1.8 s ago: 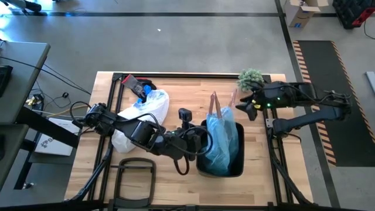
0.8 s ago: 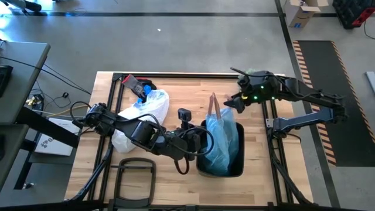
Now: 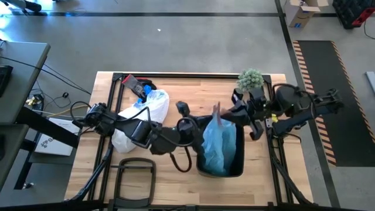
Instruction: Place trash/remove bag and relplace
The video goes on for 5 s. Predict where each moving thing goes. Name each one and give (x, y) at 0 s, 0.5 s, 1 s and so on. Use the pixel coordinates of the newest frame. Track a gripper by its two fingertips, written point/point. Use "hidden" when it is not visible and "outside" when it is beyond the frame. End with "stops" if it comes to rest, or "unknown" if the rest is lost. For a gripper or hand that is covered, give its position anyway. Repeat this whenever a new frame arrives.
blue plastic trash bag: (219, 144) (220, 144) (221, 144) (221, 146) (223, 140) (225, 133) (224, 139) (224, 149) (223, 150) (223, 148) (221, 147)
robot's left gripper: (212, 115)/(212, 115) (217, 120)/(217, 120) (218, 125)/(218, 125) (221, 129)/(221, 129) (202, 141)/(202, 141) (189, 140)/(189, 140) (192, 133)/(193, 135) (218, 123)/(217, 134) (233, 121)/(232, 131) (232, 128)/(232, 128) (224, 122)/(224, 122)
robot's right gripper: (220, 116)/(220, 116) (224, 123)/(223, 120) (222, 129)/(218, 110) (215, 130)/(213, 117) (218, 96)/(218, 96) (214, 52)/(214, 52) (211, 94)/(211, 94) (216, 124)/(216, 124) (212, 128)/(212, 128) (219, 145)/(218, 142) (239, 185)/(235, 169)

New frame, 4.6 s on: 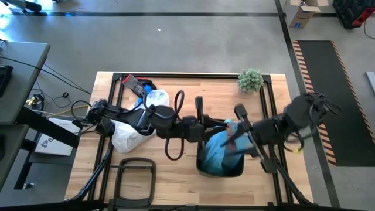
robot's left gripper: (231, 126)/(231, 126) (221, 121)/(221, 121) (210, 119)/(210, 119) (208, 122)/(208, 122) (214, 131)/(214, 131) (214, 139)/(214, 139) (215, 139)/(215, 139) (217, 146)/(217, 147) (196, 138)/(196, 143) (199, 127)/(198, 138) (233, 118)/(230, 133)
robot's right gripper: (225, 156)/(222, 149) (240, 180)/(239, 165) (246, 156)/(249, 145) (241, 142)/(250, 126) (219, 142)/(223, 130) (212, 141)/(212, 137) (210, 147)/(211, 131) (207, 133)/(207, 132) (231, 107)/(231, 107) (226, 114)/(226, 114) (224, 122)/(224, 122)

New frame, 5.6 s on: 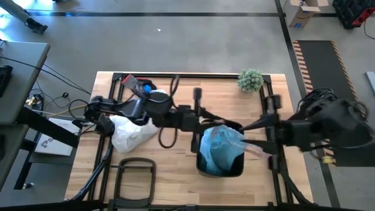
blue plastic trash bag: (222, 148) (215, 143) (210, 143) (206, 144) (201, 145) (199, 144) (200, 144) (204, 145) (208, 141) (222, 117) (223, 86)
robot's left gripper: (228, 121)/(228, 122) (207, 106)/(207, 106) (205, 110)/(205, 110) (207, 119)/(207, 119) (205, 116)/(205, 116) (158, 132)/(158, 132) (160, 129)/(160, 129) (194, 129)/(194, 129) (196, 128)/(196, 128) (178, 136)/(178, 136) (192, 143)/(192, 143)
robot's right gripper: (242, 141)/(241, 132) (244, 163)/(243, 147) (214, 141)/(221, 125) (192, 139)/(192, 123) (182, 138)/(183, 118) (183, 138)/(184, 119) (184, 138)/(185, 119) (184, 133)/(187, 115) (183, 133)/(183, 132) (211, 83)/(211, 83) (233, 28)/(233, 28)

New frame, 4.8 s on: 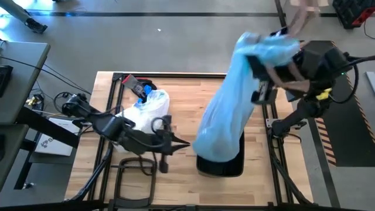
blue plastic trash bag: (237, 94) (203, 74) (196, 79) (229, 88) (221, 87) (211, 90) stops
white plastic trash bag: (141, 120) (141, 120) (141, 120) (141, 120) (141, 120) (141, 120) (141, 120) (141, 120) (141, 120) (159, 105) (176, 100)
robot's left gripper: (190, 144)/(190, 144) (181, 139)/(181, 139) (162, 134)/(162, 134) (160, 130)/(160, 131) (160, 123)/(162, 126) (160, 104)/(163, 107) (157, 94)/(160, 98) (159, 92)/(161, 96) (160, 99)/(160, 99) (170, 87)/(170, 87) (156, 81)/(156, 81)
robot's right gripper: (241, 48)/(241, 48) (191, 34)/(191, 34) (208, 55)/(208, 55) (221, 64)/(223, 62) (228, 68)/(233, 60) (230, 89)/(234, 79) (223, 128)/(222, 117) (220, 137)/(217, 126) (219, 137)/(217, 126) (218, 132)/(216, 121) (227, 130)/(222, 115)

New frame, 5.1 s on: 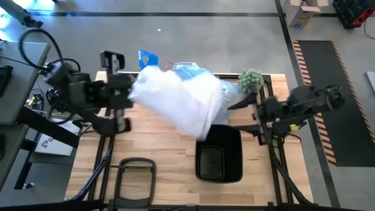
white plastic trash bag: (179, 100) (187, 124) (200, 123) (210, 105) (211, 108) (211, 111) (213, 120) (214, 125) (223, 131) (224, 132) (222, 135)
robot's left gripper: (146, 88)/(146, 88) (179, 132)/(179, 132) (185, 94)/(185, 94) (190, 61)/(190, 61) (210, 79)/(210, 79) (211, 74)/(211, 74) (218, 79)/(218, 79) (219, 79)/(219, 79) (234, 95)/(234, 95) (240, 97)/(240, 97) (243, 98)/(243, 98)
robot's right gripper: (231, 128)/(227, 111) (243, 127)/(241, 110) (243, 122)/(245, 105) (249, 124)/(252, 107) (243, 141)/(243, 124) (225, 141)/(226, 133) (247, 155)/(247, 155) (242, 164)/(242, 164) (248, 150)/(248, 150) (251, 157)/(251, 153) (230, 161)/(231, 141)

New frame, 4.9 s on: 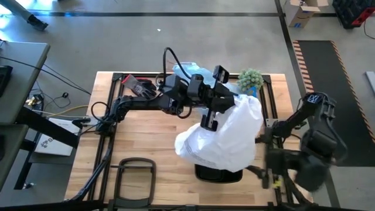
white plastic trash bag: (224, 135) (213, 135) (222, 137) (231, 138) (235, 141) (239, 141) (236, 141) (228, 140) (228, 145) (228, 153) (230, 152)
black trash bin: (219, 154) (219, 154) (219, 154) (219, 154) (219, 154) (219, 154) (220, 154) (222, 157) (224, 160) stops
robot's left gripper: (243, 98)/(243, 98) (236, 95)/(236, 95) (227, 88)/(227, 88) (209, 111)/(209, 111) (193, 128)/(193, 128) (218, 130)/(218, 130) (209, 143)/(209, 143) (205, 163)/(205, 163) (204, 162)/(204, 162) (205, 166)/(205, 166) (208, 165)/(208, 165)
robot's right gripper: (238, 163)/(239, 144) (210, 158)/(210, 147) (231, 134)/(231, 134) (249, 141)/(249, 141) (254, 149)/(254, 149) (249, 154)/(249, 154) (223, 141)/(223, 141) (215, 157)/(215, 157) (221, 172)/(217, 160) (228, 189)/(222, 176) (239, 197)/(231, 183)

